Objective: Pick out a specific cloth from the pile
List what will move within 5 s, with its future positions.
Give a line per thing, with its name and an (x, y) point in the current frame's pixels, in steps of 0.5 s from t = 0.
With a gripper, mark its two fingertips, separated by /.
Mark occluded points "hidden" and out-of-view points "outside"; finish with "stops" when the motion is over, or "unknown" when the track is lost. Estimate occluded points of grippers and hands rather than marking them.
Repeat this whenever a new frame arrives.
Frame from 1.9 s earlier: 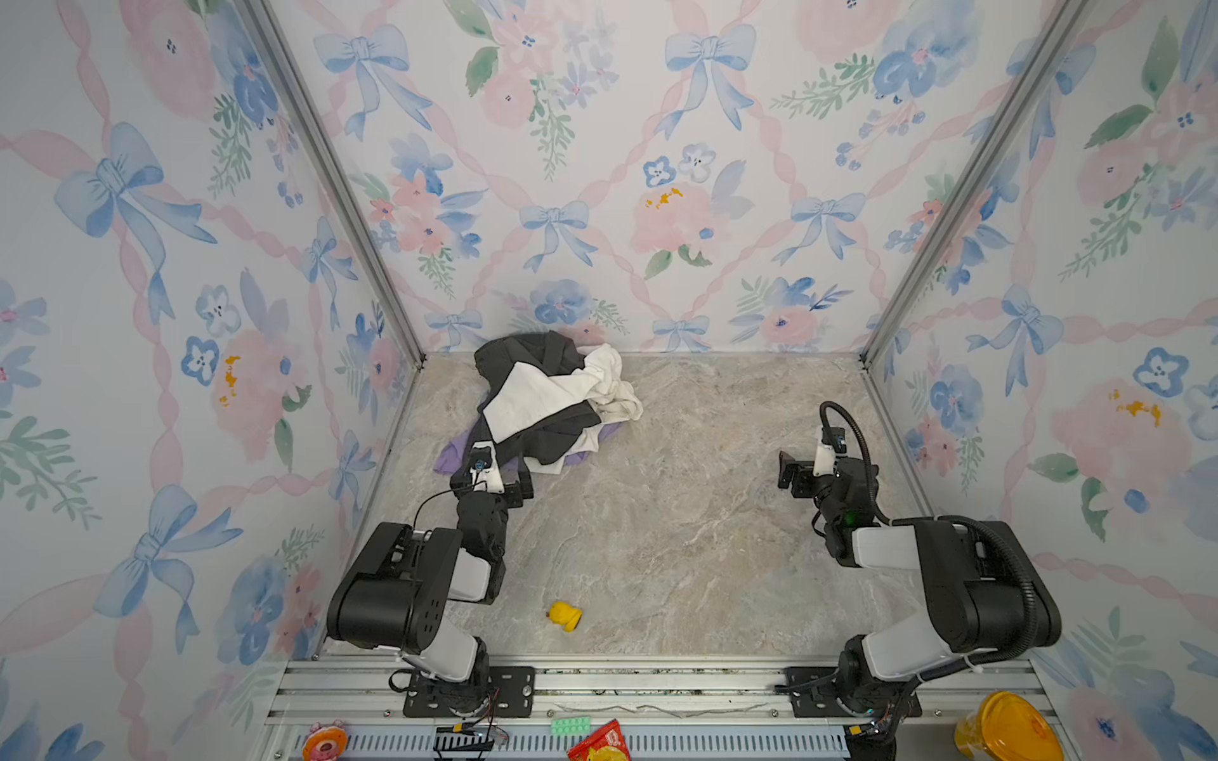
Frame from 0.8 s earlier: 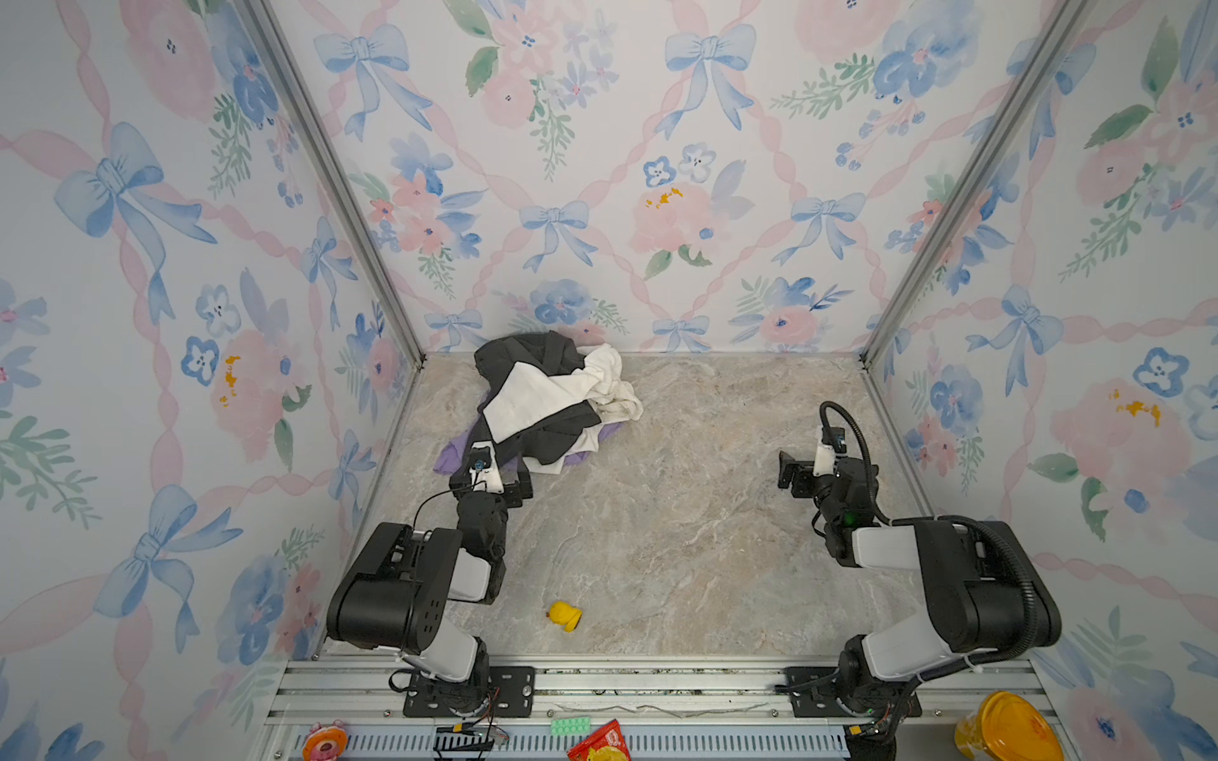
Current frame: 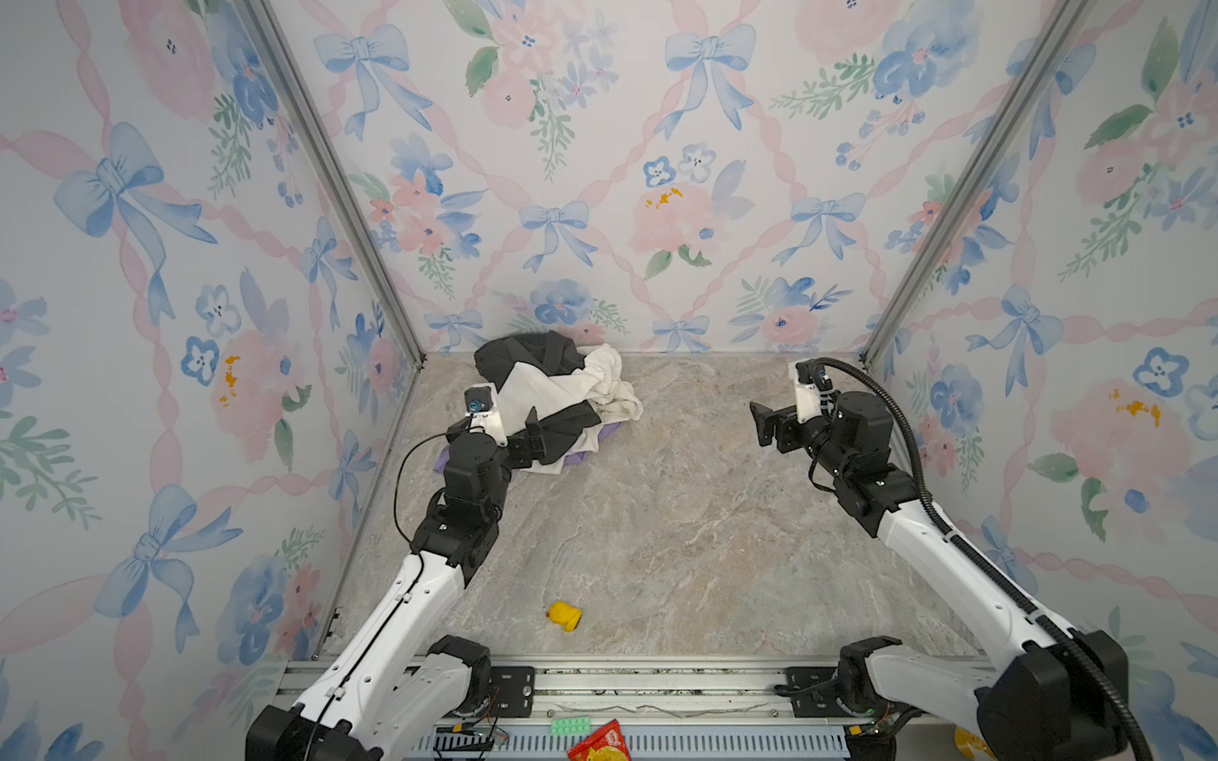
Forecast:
purple printed shirt: (521, 430) (521, 430) (521, 430) (521, 430) (521, 430) (521, 430) (521, 430) (521, 430) (523, 429) (546, 412) (581, 394)
white cloth: (565, 396) (565, 396) (565, 396) (565, 396) (565, 396) (565, 396) (565, 396) (559, 393) (557, 391) (549, 378) (550, 358)
dark grey cloth: (527, 398) (527, 398) (527, 398) (527, 398) (527, 398) (527, 398) (527, 398) (524, 396) (523, 395) (522, 378) (529, 366)
robot's left gripper: (479, 414)/(534, 411) (543, 436)/(584, 450) (576, 443)/(608, 457) (620, 411)/(648, 424) (616, 425)/(633, 434) (614, 426)/(625, 433) (606, 419)/(618, 426) (600, 415)/(602, 416) (607, 410)/(608, 410) (606, 368)/(608, 368) (601, 318)/(603, 318)
robot's right gripper: (751, 405)/(799, 390) (762, 397)/(810, 388) (743, 410)/(786, 402) (737, 416)/(781, 402) (736, 420)/(780, 403) (738, 427)/(781, 409) (739, 433)/(781, 414) (730, 416)/(772, 399) stops

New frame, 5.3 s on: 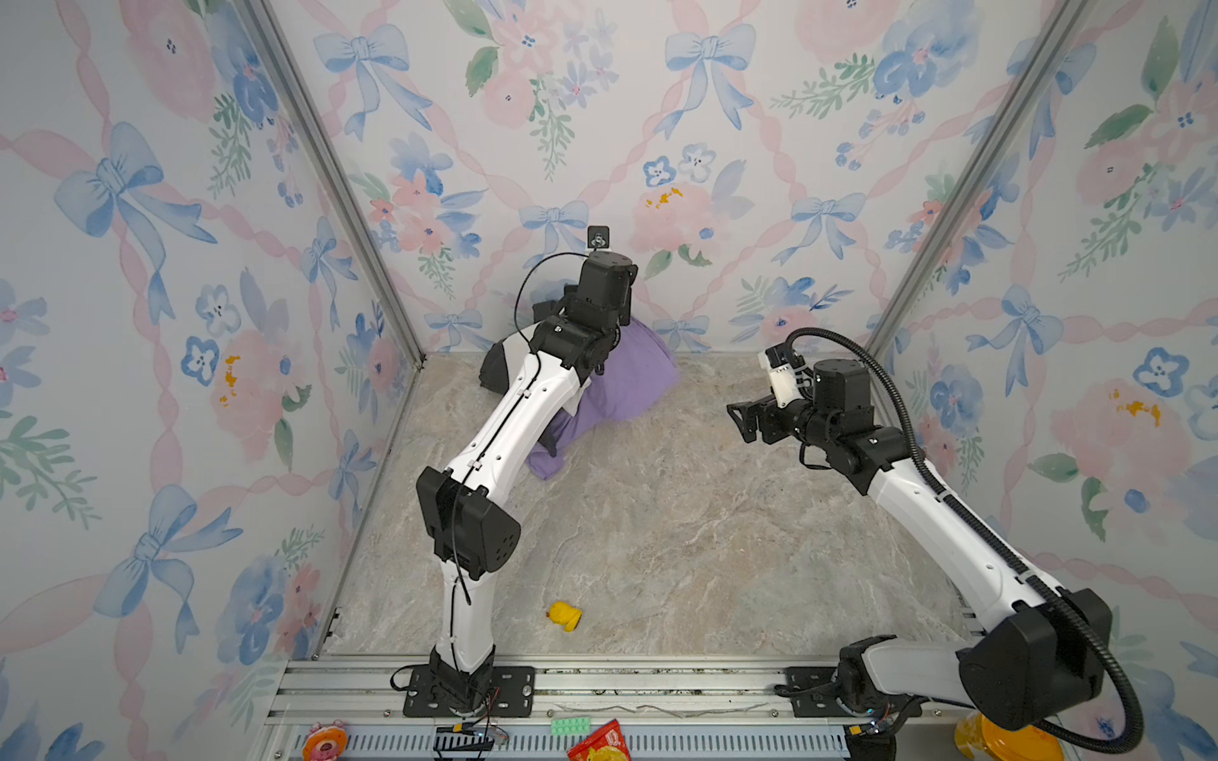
purple printed shirt: (603, 384) (586, 363) (611, 343) (616, 351) (655, 402) (679, 466) stops
white cloth: (554, 344) (577, 327) (585, 345) (617, 363) hidden (615, 371) stops
robot's left gripper: (596, 284)/(598, 284) (580, 232)/(582, 232) (580, 169)/(582, 168) (601, 152)/(603, 152) (722, 275)/(737, 278) (706, 334)/(759, 358) (582, 367)/(638, 365) (486, 393)/(541, 377) (491, 411)/(543, 398) stops
robot's right gripper: (728, 408)/(770, 390) (730, 409)/(772, 390) (733, 407)/(776, 388) (741, 401)/(785, 384) (778, 380)/(827, 372) (818, 361)/(864, 371) (706, 385)/(748, 382) (590, 458)/(632, 440) (597, 499)/(631, 492) (604, 503)/(609, 503) (614, 484)/(615, 484)

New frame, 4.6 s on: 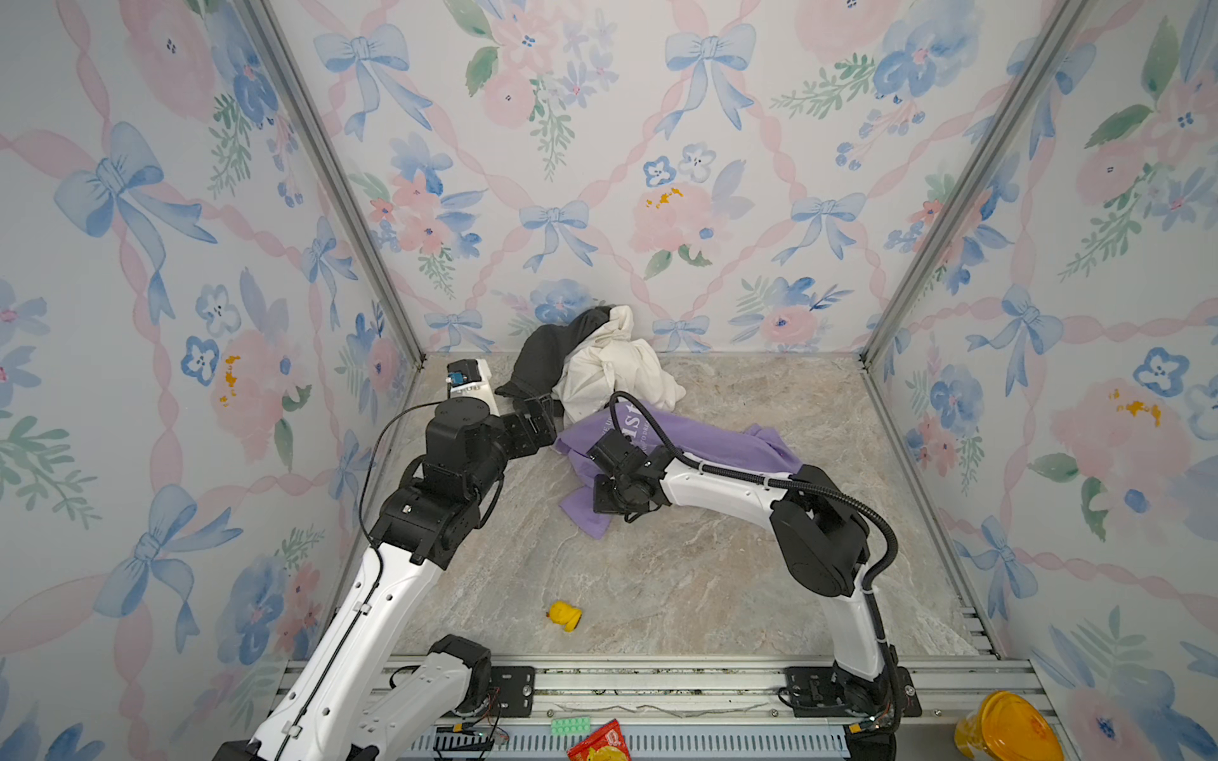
purple printed shirt: (679, 466) (676, 459) (699, 423) (767, 395) (806, 368) (786, 352) (777, 369) (778, 398) (776, 412) (781, 421) (786, 428)
robot's left gripper: (498, 412)/(549, 399) (492, 409)/(544, 395) (494, 406)/(545, 392) (499, 394)/(550, 379) (506, 385)/(556, 370) (500, 378)/(551, 364) (500, 377)/(551, 363) (503, 378)/(554, 364) (506, 388)/(555, 373) stops
robot's right gripper: (606, 502)/(607, 502) (620, 460)/(621, 460) (707, 336)/(708, 336) (850, 255)/(852, 255) (852, 210)/(853, 210) (859, 189)/(860, 190) (854, 278)/(855, 279) (858, 357)/(859, 358) (856, 410)/(858, 411) (865, 460)/(882, 472) (882, 473)/(916, 511)

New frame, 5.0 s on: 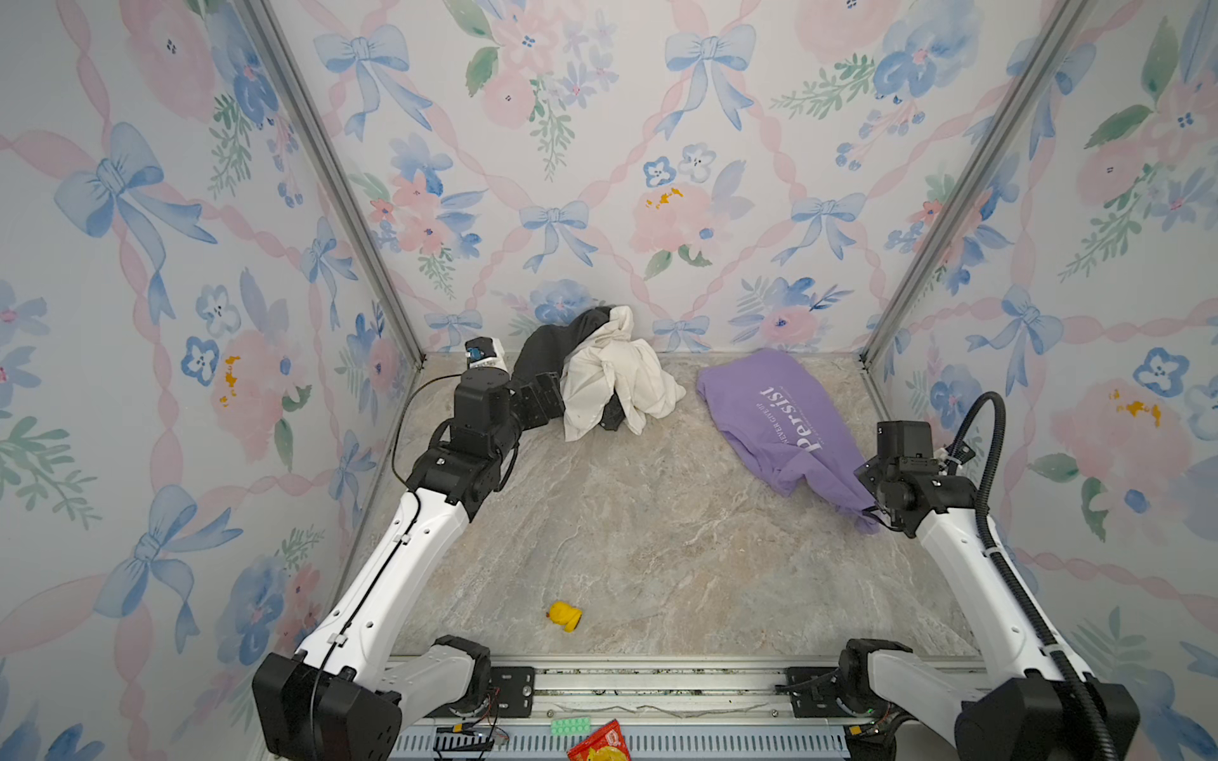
robot's left gripper: (507, 392)/(555, 377) (497, 406)/(546, 391) (467, 446)/(517, 432) (461, 459)/(509, 446) (462, 459)/(510, 448) (466, 460)/(513, 452) (469, 454)/(516, 448) (479, 452)/(526, 450) stops
robot's right gripper: (881, 473)/(917, 511) (866, 430)/(912, 465) (812, 440)/(866, 450) (791, 458)/(842, 459) (784, 456)/(830, 456) stops

